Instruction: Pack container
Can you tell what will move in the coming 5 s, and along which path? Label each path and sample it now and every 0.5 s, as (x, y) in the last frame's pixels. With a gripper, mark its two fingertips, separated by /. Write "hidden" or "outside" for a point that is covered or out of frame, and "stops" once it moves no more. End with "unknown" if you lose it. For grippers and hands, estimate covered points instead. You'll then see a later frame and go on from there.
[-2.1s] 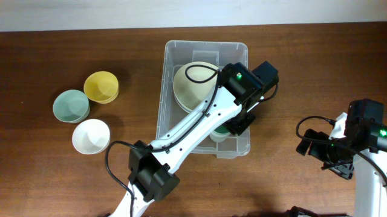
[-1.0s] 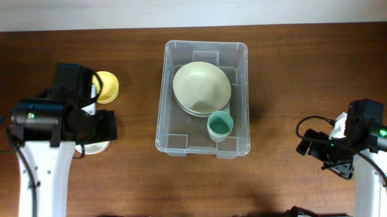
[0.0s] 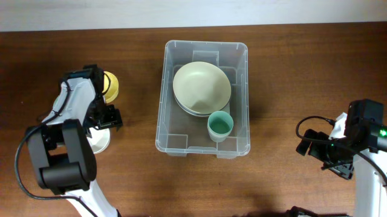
small white bowl: (91, 136) (87, 137) (94, 135) (136, 118) (173, 122) (180, 127) (182, 129) stops
small yellow bowl: (101, 87) (101, 87) (101, 87) hidden (101, 87) (101, 87) (101, 87) (101, 87) (102, 90) (104, 94) (108, 91)
small mint green bowl: hidden hidden (71, 106) (71, 106) (71, 106) (71, 106) (71, 106) (71, 106) (68, 108) (63, 112) (60, 113)
robot's left gripper: (93, 137)/(117, 131) (105, 134)/(105, 134) (112, 131)/(112, 131) (165, 113)/(165, 113) (194, 126)/(194, 126) (192, 129)/(201, 133) (164, 86)/(179, 90) (100, 76)/(119, 73) (106, 93)/(123, 91) (116, 98)/(116, 98) (127, 86)/(127, 86)

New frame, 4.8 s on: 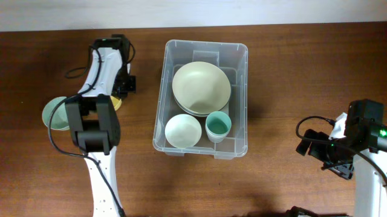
small yellow bowl: (105, 96) (114, 83) (152, 113) (165, 120) (178, 128) (182, 130) stops
small mint green bowl: (60, 113) (60, 113) (60, 113) (60, 113) (60, 113) hidden hidden hidden (60, 113) (61, 118) (73, 115)
robot's left gripper: (124, 99)/(124, 99) (135, 78)/(135, 78) (169, 118)/(169, 118) (190, 123)/(190, 123) (189, 125)/(196, 128) (175, 116)/(186, 120) (69, 137)/(93, 129) (61, 121)/(84, 108) (69, 115)/(89, 106) (79, 119)/(84, 117) (81, 119)/(81, 119)

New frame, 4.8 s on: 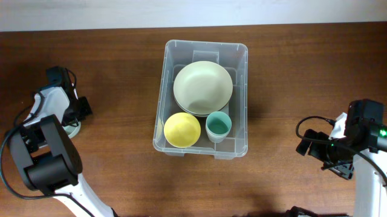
small mint green bowl: (62, 123) (95, 99) (158, 102) (173, 115) (178, 123) (182, 130) (182, 130) (182, 130) (181, 130) (180, 131) (178, 132)
robot's left gripper: (81, 120)/(81, 120) (98, 92)/(98, 92) (183, 106)/(183, 106) (190, 122)/(191, 122) (185, 122)/(197, 127) (159, 99)/(173, 103) (81, 91)/(98, 87) (88, 123)/(102, 119) (89, 123)/(103, 119) (90, 123)/(104, 119) (81, 109)/(107, 100)
robot's right gripper: (298, 149)/(327, 166) (298, 149)/(327, 166) (298, 149)/(327, 166) (298, 149)/(327, 166) (298, 149)/(327, 166) (298, 148)/(328, 165) (300, 117)/(314, 122) (268, 87)/(268, 87) (246, 79)/(246, 79) (234, 79)/(234, 79) (249, 74)/(273, 74)

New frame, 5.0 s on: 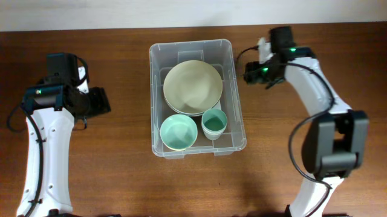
robot's left gripper: (83, 111)/(107, 103) (76, 98)/(108, 87) (76, 102)/(112, 93) (77, 131)/(114, 124) (79, 135)/(115, 128) stops
robot's right gripper: (247, 76)/(268, 76) (279, 70)/(307, 72) (296, 70)/(329, 72) (297, 130)/(335, 133) (297, 146)/(335, 149) (297, 148)/(335, 151) (289, 146)/(326, 146) (285, 129)/(320, 128) (282, 128)/(315, 129) (278, 131)/(311, 132) (278, 131)/(311, 132)

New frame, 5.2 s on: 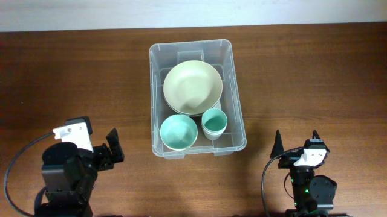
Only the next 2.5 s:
robot's left gripper: (78, 138)/(115, 131) (83, 143)/(118, 137) (84, 135)/(120, 132) (87, 139)/(122, 137) stops

